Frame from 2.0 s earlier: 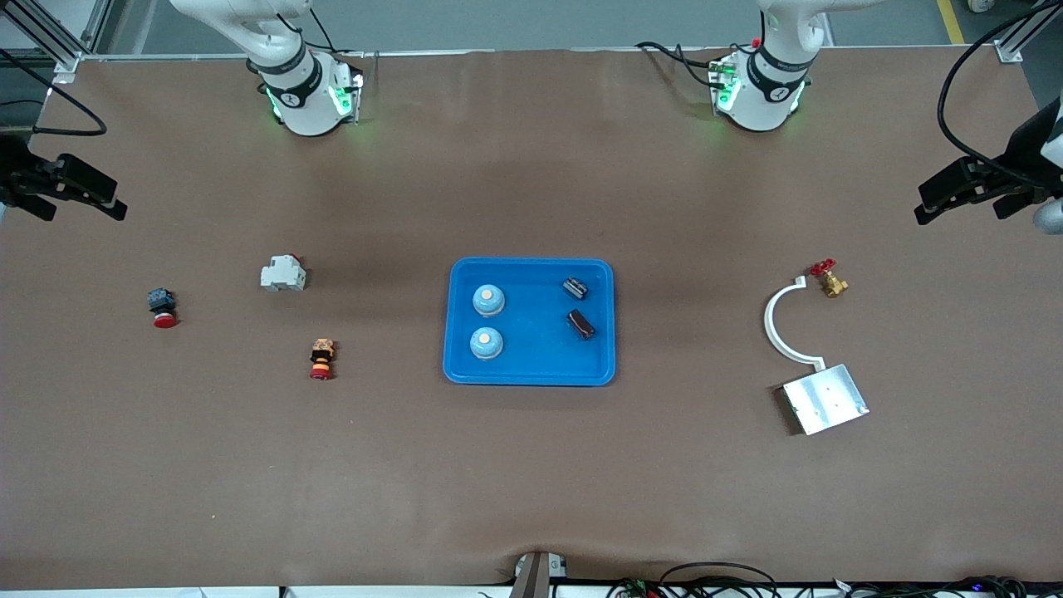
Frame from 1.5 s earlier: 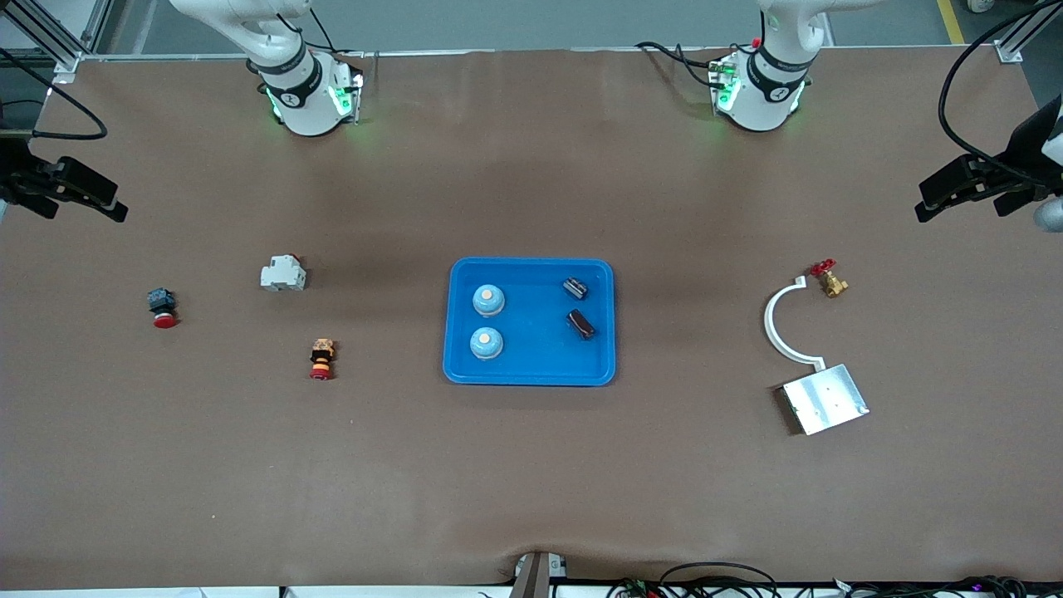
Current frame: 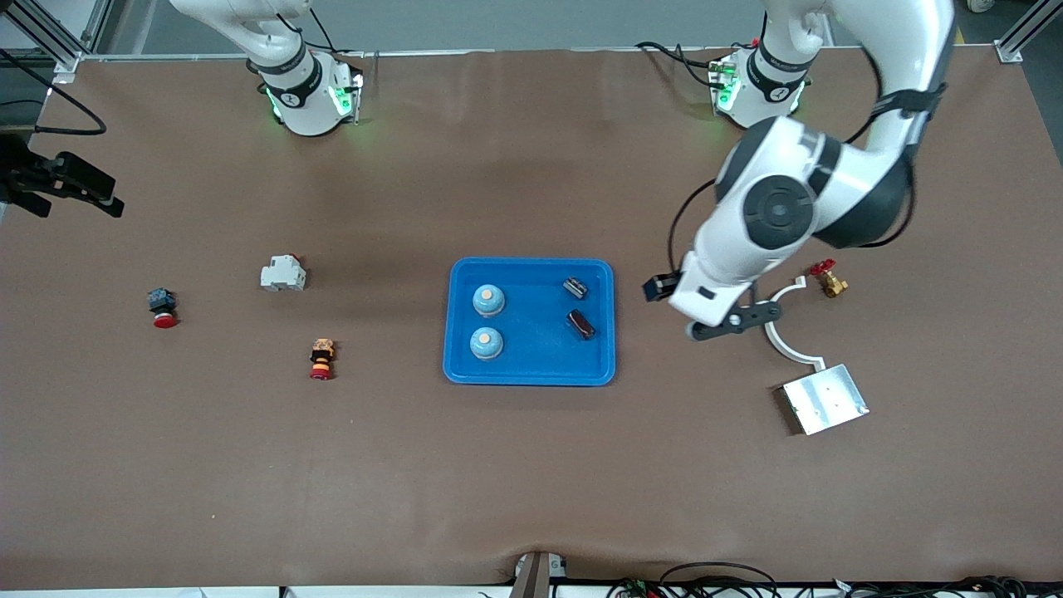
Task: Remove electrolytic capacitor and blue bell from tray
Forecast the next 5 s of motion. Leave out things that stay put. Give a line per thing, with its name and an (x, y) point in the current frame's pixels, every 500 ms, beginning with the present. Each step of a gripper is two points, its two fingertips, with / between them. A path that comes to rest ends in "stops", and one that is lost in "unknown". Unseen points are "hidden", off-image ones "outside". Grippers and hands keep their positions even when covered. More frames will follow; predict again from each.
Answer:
dark brown cylindrical capacitor: (580, 324) (580, 324) (580, 324) hidden hidden hidden (583, 344) (690, 349) (745, 347) (784, 349) (798, 335)
robot's left gripper: (661, 295)/(712, 281) (615, 306)/(663, 291) (582, 329)/(624, 310) (568, 334)/(607, 313) (568, 334)/(600, 314) (570, 330)/(583, 321) (580, 344)/(591, 336) (693, 349)/(707, 341) (756, 344)/(770, 338) (796, 347)/(809, 340) (804, 331)/(817, 325)
robot's right gripper: (52, 212)/(120, 211) (52, 211)/(120, 211) (49, 211)/(117, 211) (47, 213)/(115, 213) (46, 213)/(114, 214) (47, 213)/(114, 214) (48, 212)/(116, 213) (89, 211)/(152, 217) (239, 227)/(288, 243) (376, 243)/(413, 265) (440, 260)/(473, 285)

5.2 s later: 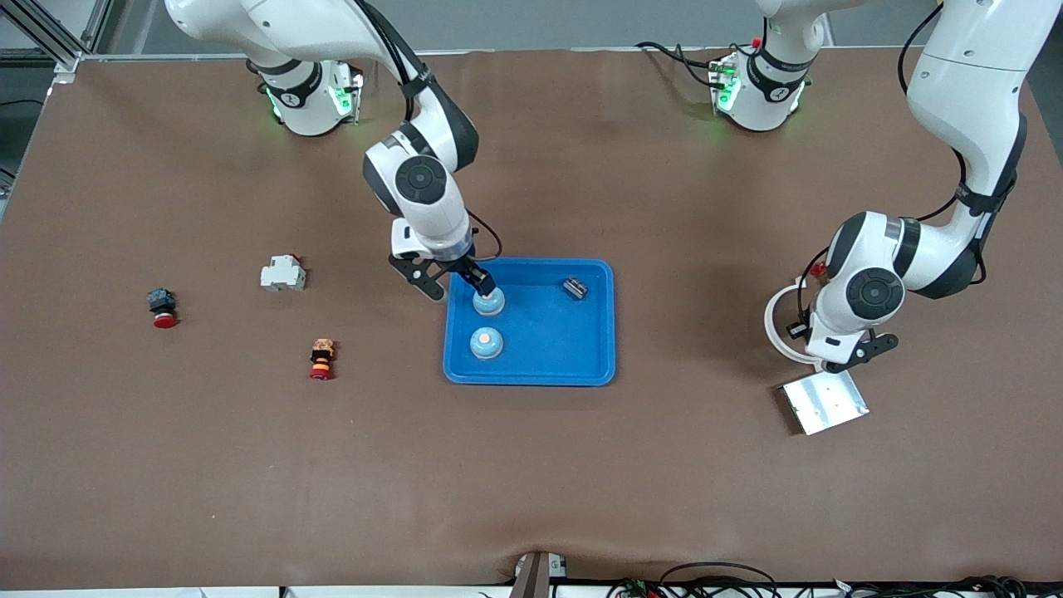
black and grey capacitor: (575, 287) (575, 287) hidden hidden hidden hidden hidden hidden (721, 379) (729, 380) (739, 382)
light blue bell: (488, 299) (488, 299) (488, 299) (488, 299) (486, 299) (432, 309) (342, 322) (276, 337) (245, 341) (242, 349) (245, 357)
robot's left gripper: (806, 327)/(820, 320) (780, 349)/(821, 330) (682, 346)/(722, 322) (577, 325)/(610, 299) (570, 316)/(596, 294) (564, 307)/(587, 289) (566, 313)/(578, 304) (642, 363)/(656, 353) (725, 374)/(739, 366) (735, 378)/(748, 369) (744, 377)/(758, 369)
robot's right gripper: (449, 265)/(481, 290) (461, 282)/(491, 308) (468, 292)/(497, 318) (472, 295)/(497, 317) (479, 288)/(500, 306) (422, 306)/(449, 320) (322, 335)/(353, 341) (257, 344)/(287, 342) (229, 352)/(258, 347) (218, 366)/(247, 360) (232, 371)/(261, 366)

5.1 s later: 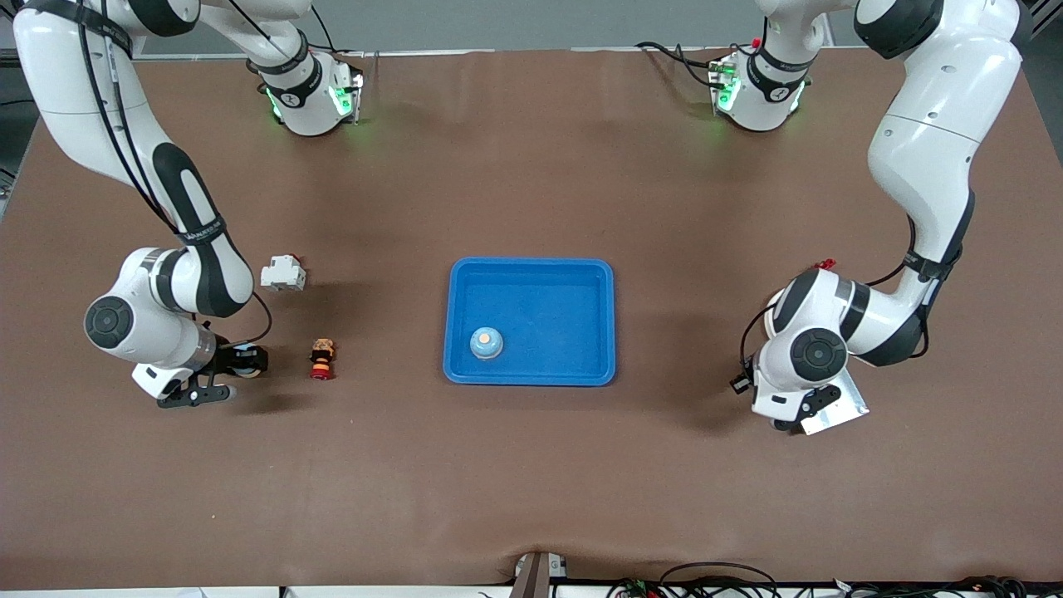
black and grey capacitor: (741, 382) (751, 373) (761, 364) stops
light blue bell: (485, 342) (485, 342) (485, 342) (485, 342) (485, 342) (485, 342) (485, 343) (487, 347) (485, 340) (411, 318) (339, 290)
robot's left gripper: (748, 377)/(761, 369) (746, 384)/(780, 364) (749, 403)/(798, 382) (800, 378)/(864, 364) (856, 312)/(927, 306) (890, 226)/(965, 224) (896, 190)/(969, 189) (903, 188)/(976, 186) stops
robot's right gripper: (234, 371)/(262, 366) (245, 372)/(274, 369) (242, 376)/(284, 372) (273, 362)/(318, 366) (408, 328)/(449, 346) (455, 329)/(492, 349) (471, 331)/(506, 352) (479, 338)/(504, 353) (478, 328)/(504, 344) (405, 318)/(434, 328) (328, 280)/(358, 283)

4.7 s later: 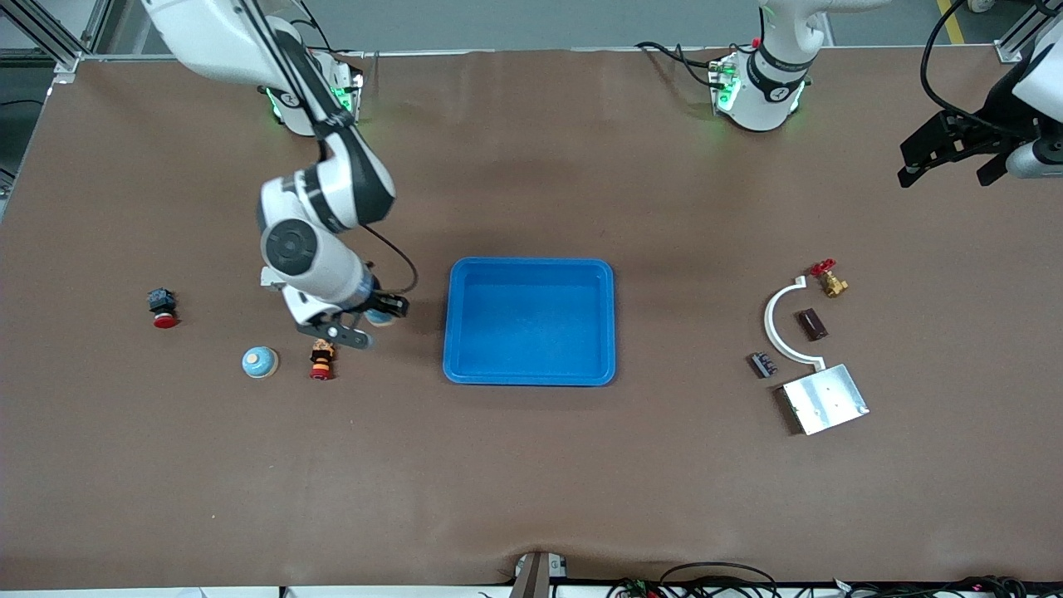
light blue bell: (380, 311) (320, 281) (258, 278) (231, 280) (222, 284) stops
robot's left gripper: (903, 184)/(976, 181) (905, 183)/(978, 180) (907, 182)/(980, 180) (918, 179)/(994, 177) (925, 177)/(1003, 177) (926, 177)/(1004, 177) (929, 176)/(1007, 176) (930, 176)/(1008, 175) (934, 171)/(1011, 169) stops
robot's right gripper: (370, 305)/(400, 313) (307, 278)/(337, 280) (241, 278)/(270, 275) (221, 280)/(249, 275) (209, 286)/(236, 280) (206, 285)/(233, 279) (203, 285)/(233, 278) (188, 291)/(228, 281) (195, 292)/(239, 285) (184, 274)/(234, 271) (121, 265)/(179, 267)

